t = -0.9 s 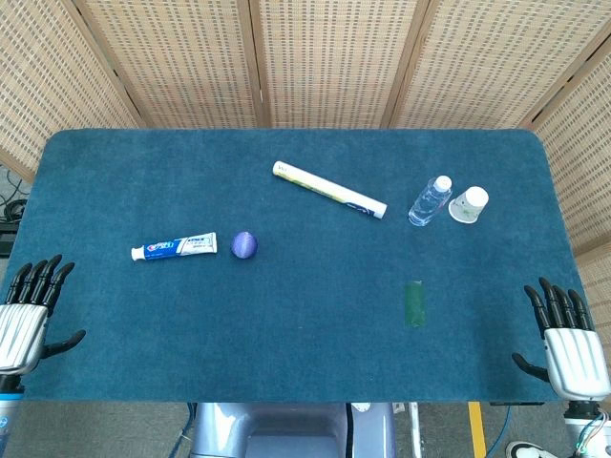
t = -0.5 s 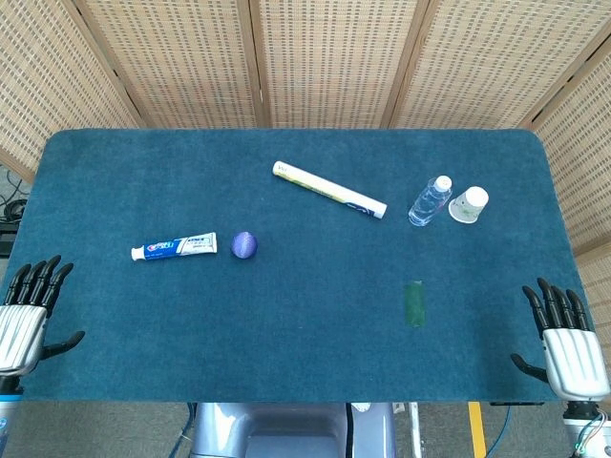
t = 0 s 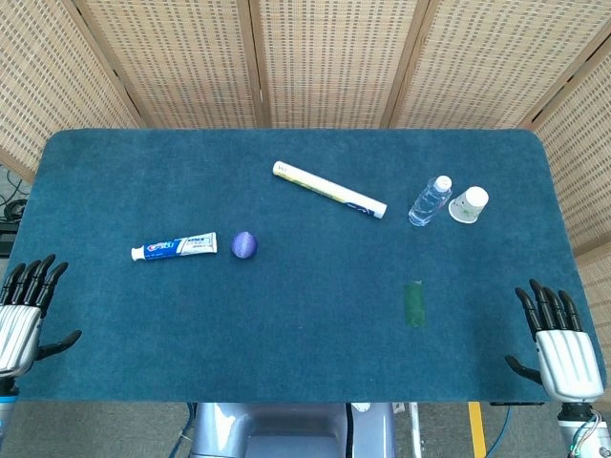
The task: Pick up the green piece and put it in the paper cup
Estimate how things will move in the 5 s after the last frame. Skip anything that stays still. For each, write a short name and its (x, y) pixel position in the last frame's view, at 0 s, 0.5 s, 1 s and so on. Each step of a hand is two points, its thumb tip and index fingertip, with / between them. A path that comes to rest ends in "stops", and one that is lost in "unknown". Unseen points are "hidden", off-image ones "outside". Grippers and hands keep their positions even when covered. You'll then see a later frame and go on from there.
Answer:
right hand: (506, 357)/(516, 288) (504, 356)/(514, 288) (492, 358)/(498, 290) (448, 360)/(447, 294) (421, 343)/(420, 281) (413, 337)/(414, 276) (406, 331)/(407, 273) (407, 328)/(410, 271) (409, 321)/(411, 267) (410, 319)/(414, 284) (413, 318)/(417, 294)

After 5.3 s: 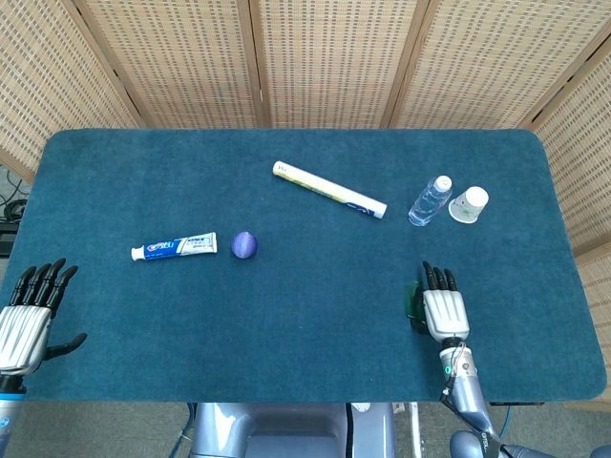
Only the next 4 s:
green tape strip: (414, 300) (414, 298) (414, 298) (414, 298) (414, 299) (413, 298) (412, 295) (422, 276) (435, 293)
right hand: (414, 316)/(419, 294) (415, 314)/(419, 297) (416, 312)/(418, 299) (417, 314)/(418, 303) (417, 316)/(419, 307) (416, 308)/(416, 300) (413, 299)/(412, 290) (419, 278)/(420, 269) (444, 289)/(446, 261)

